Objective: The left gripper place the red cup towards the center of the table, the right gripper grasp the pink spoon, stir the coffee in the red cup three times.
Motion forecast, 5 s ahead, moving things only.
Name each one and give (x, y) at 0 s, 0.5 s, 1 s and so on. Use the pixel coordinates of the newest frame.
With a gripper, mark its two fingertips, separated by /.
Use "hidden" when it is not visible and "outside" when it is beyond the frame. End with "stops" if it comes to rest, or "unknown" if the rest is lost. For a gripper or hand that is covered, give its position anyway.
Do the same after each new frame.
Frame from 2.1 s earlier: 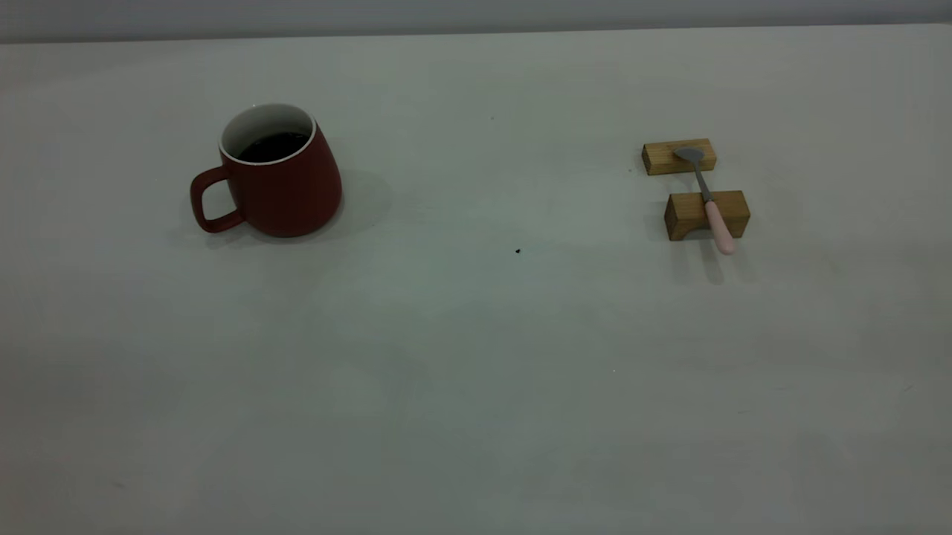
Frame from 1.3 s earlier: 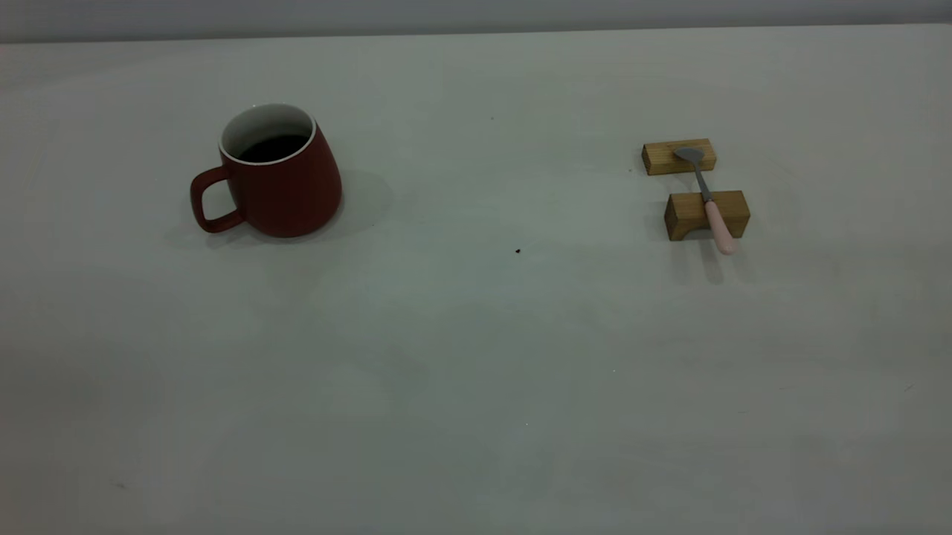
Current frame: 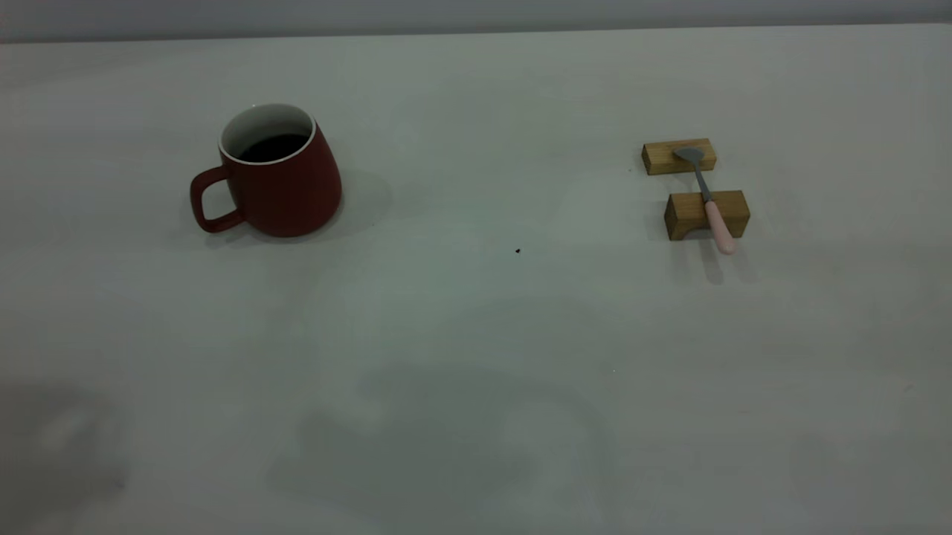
red cup: (272, 171) (272, 171) (272, 171) (286, 171) (318, 170) (389, 169) (474, 174) stops
robot's left gripper: outside outside/(35, 44) (41, 78)/(99, 95) (167, 135)/(176, 173) (238, 134)/(227, 176) (341, 133)/(331, 177) (429, 132)/(421, 179) (266, 31)/(276, 68) outside outside outside

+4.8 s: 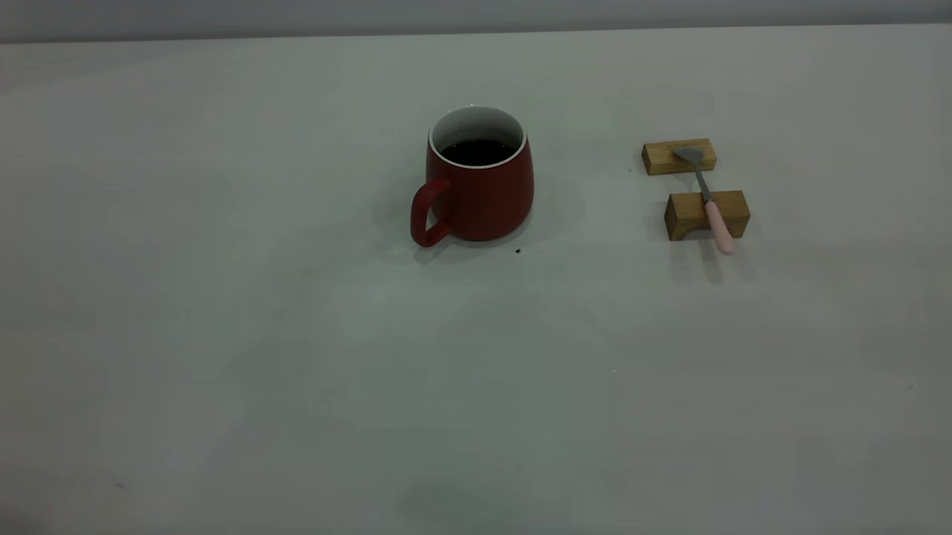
pink-handled spoon: (708, 201) (708, 201) (708, 201) (708, 201) (708, 201) (708, 201) (708, 201) (708, 201) (714, 199) (645, 123) (490, 65)
robot's right gripper: outside outside outside outside (852, 8)/(914, 25) (739, 159)/(800, 160) (696, 205)/(762, 204) (692, 253)/(753, 253) (714, 255)/(729, 255) (651, 177)/(665, 182) (397, 31)/(402, 49)

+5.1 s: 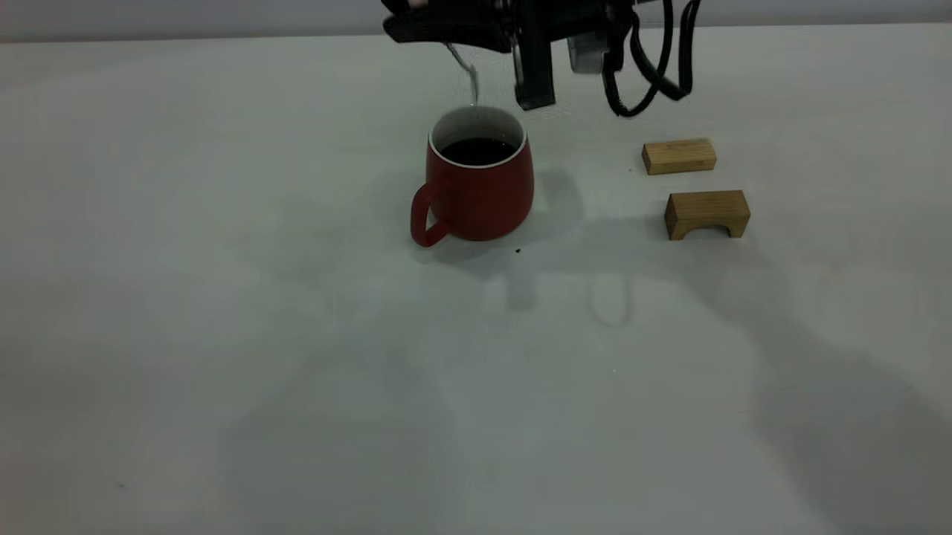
pink-handled spoon: (452, 52) (459, 78) (472, 146) (457, 144) (442, 143) (459, 136) (476, 129) (476, 130) (454, 143) (448, 147) (448, 147)
robot's right gripper: (394, 11)/(397, 29) (396, 16)/(396, 30) (429, 103)/(428, 115) (414, 87)/(413, 99) (387, 96)/(387, 108) (444, 95)/(443, 107) (409, 59)/(409, 71) (442, 92)/(441, 103) (435, 69)/(435, 113) (438, 39)/(462, 96) outside

